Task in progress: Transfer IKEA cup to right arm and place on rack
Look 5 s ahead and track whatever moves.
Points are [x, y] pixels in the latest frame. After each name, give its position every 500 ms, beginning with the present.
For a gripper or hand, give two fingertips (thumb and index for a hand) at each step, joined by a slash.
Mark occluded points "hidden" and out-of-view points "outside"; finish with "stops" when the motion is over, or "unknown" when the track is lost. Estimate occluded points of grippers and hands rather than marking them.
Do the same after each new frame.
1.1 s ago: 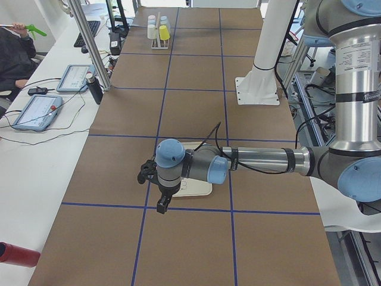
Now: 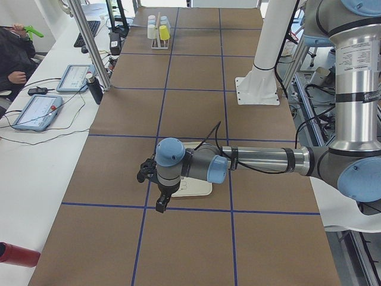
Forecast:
human hand on the left: [24, 73]/[26, 77] [17, 67]/[18, 71] [10, 61]/[11, 65] [3, 56]/[3, 59] [2, 54]/[3, 57] [2, 54]/[3, 57] [2, 54]/[3, 57] [2, 54]/[2, 57] outside outside [1, 45]/[3, 48]
robot's left gripper: [163, 208]/[173, 189] [162, 208]/[172, 189] [162, 207]/[172, 188] [162, 208]/[172, 188] [162, 204]/[167, 184] [161, 204]/[166, 183] [161, 204]/[166, 183] [161, 204]/[165, 183] [161, 202]/[166, 181] stops

